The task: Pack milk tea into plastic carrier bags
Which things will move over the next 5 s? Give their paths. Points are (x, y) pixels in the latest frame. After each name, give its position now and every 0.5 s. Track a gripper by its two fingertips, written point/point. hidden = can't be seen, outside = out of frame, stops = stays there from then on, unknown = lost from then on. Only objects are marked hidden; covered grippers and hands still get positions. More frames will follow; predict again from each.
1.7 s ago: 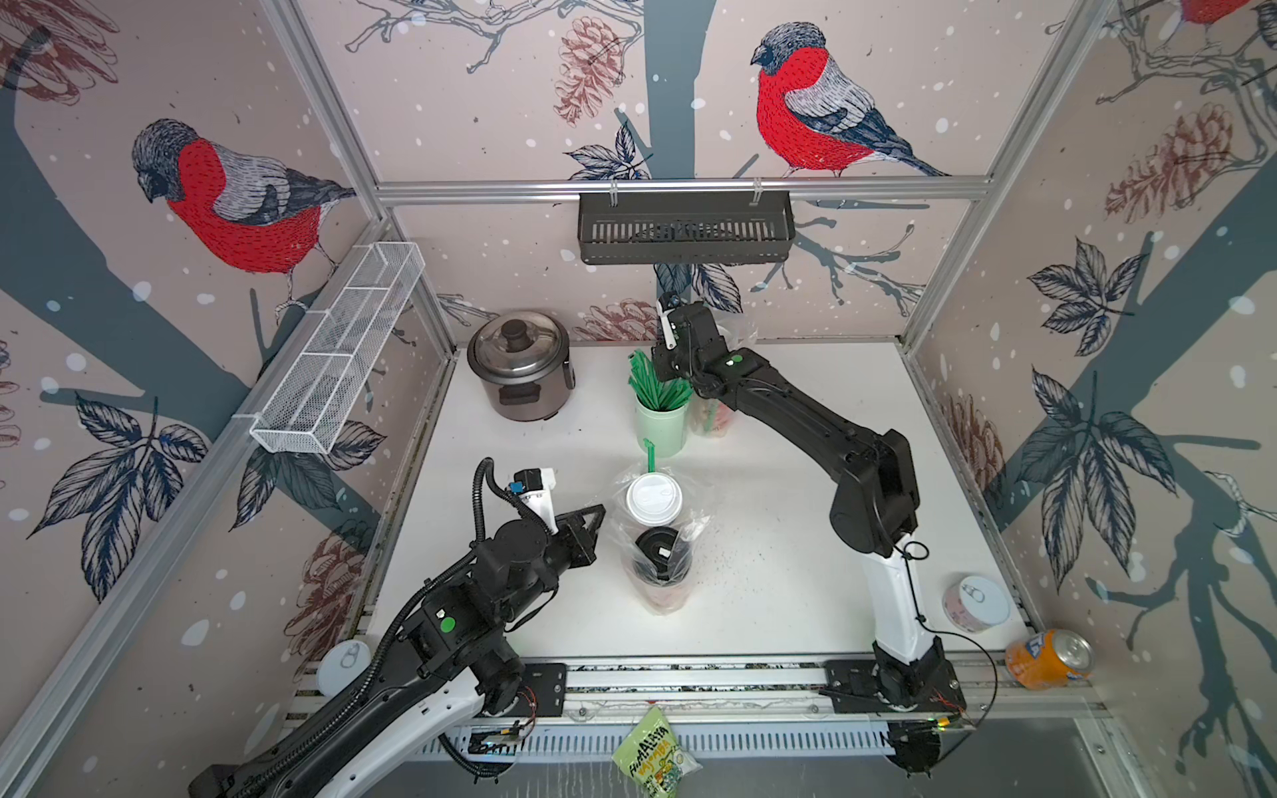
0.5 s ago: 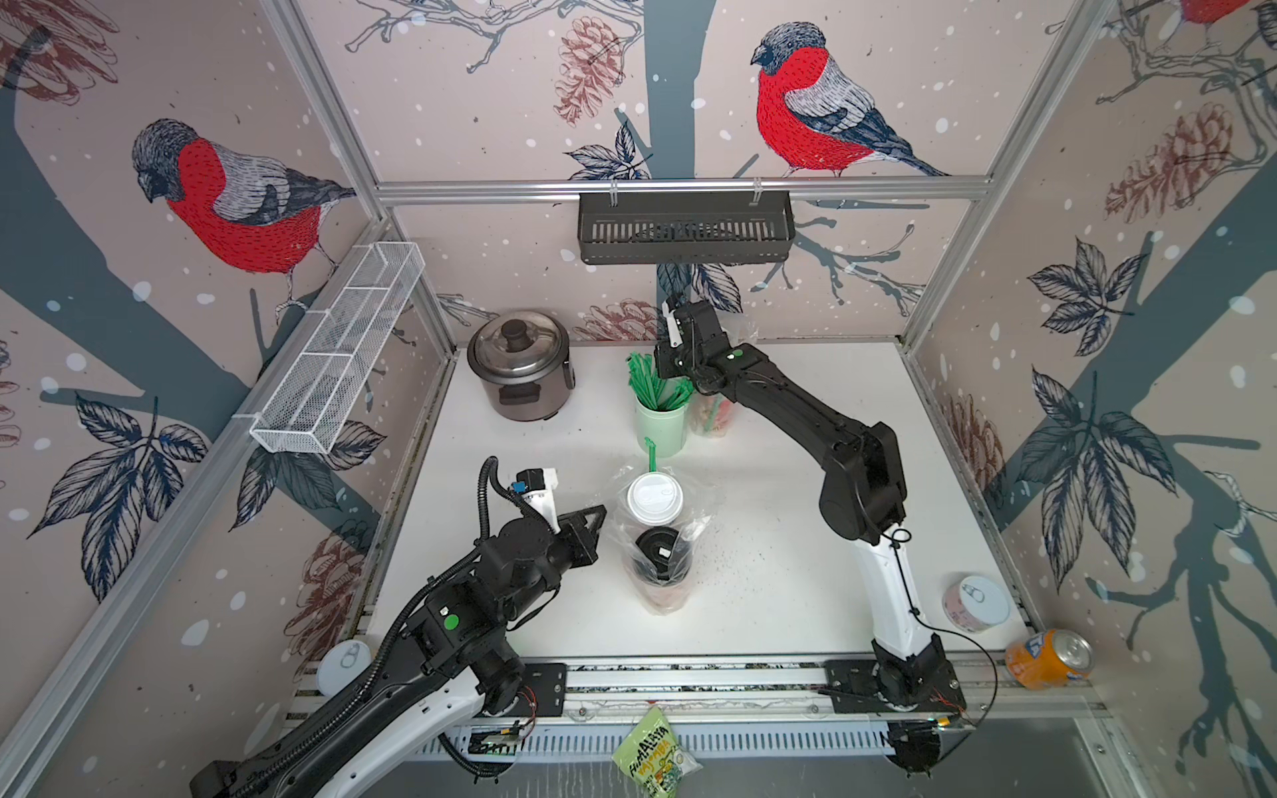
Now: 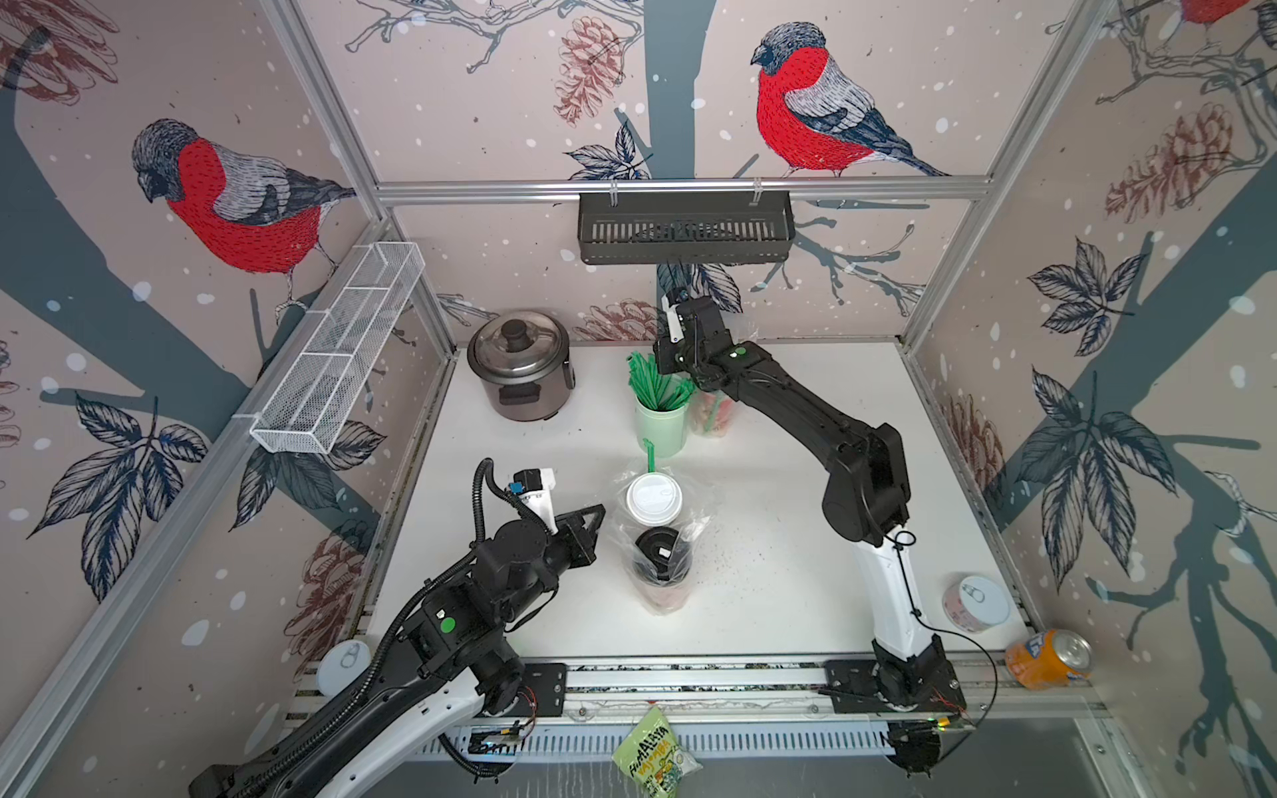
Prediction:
green straw: (670, 405) (670, 403) (674, 396) (678, 391) (677, 406) (665, 466) (654, 501) (655, 529) (658, 547) (662, 566) (661, 579)
robot's right gripper: (652, 348)/(665, 345) (655, 344)/(656, 343) (657, 323)/(658, 322) (681, 329)/(682, 328) (682, 344)/(683, 343) (666, 413)/(667, 412) (661, 444)/(663, 442) (656, 473)/(657, 471) (657, 495)/(658, 493) (661, 531)/(663, 530) (656, 558)/(657, 557)

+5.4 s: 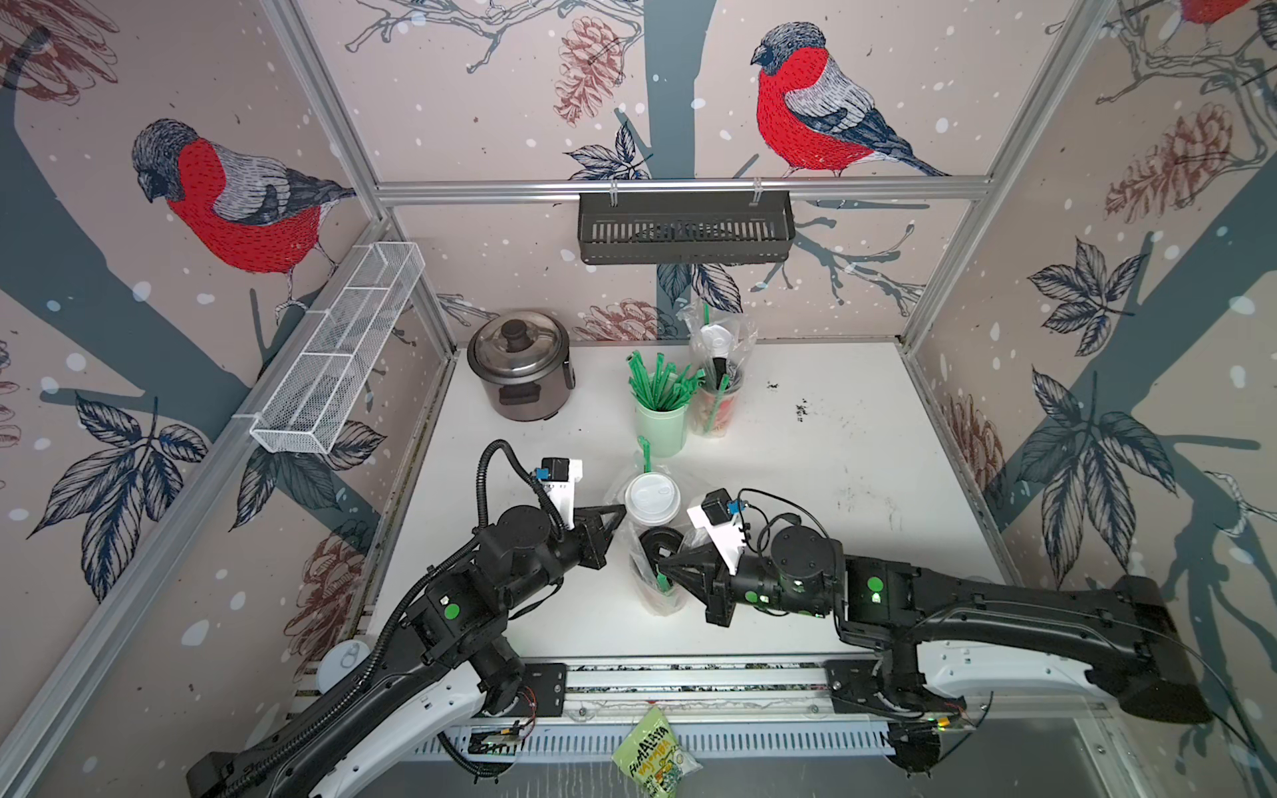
robot's left gripper: (624, 508)/(625, 508) (626, 511)/(627, 512) (617, 496)/(656, 502) (596, 505)/(639, 513) (565, 511)/(610, 519) (506, 481)/(561, 477) (488, 465)/(550, 455) (481, 466)/(533, 452) (501, 460)/(550, 455) (494, 457)/(543, 453) (491, 446)/(540, 440)
robot's right gripper: (660, 567)/(661, 565) (665, 573)/(674, 561) (659, 565)/(694, 526) (675, 556)/(715, 521) (681, 548)/(722, 513) (758, 489)/(806, 464) (816, 437)/(880, 433) (868, 431)/(921, 448) (840, 446)/(891, 456) (839, 457)/(891, 464) (846, 440)/(898, 449)

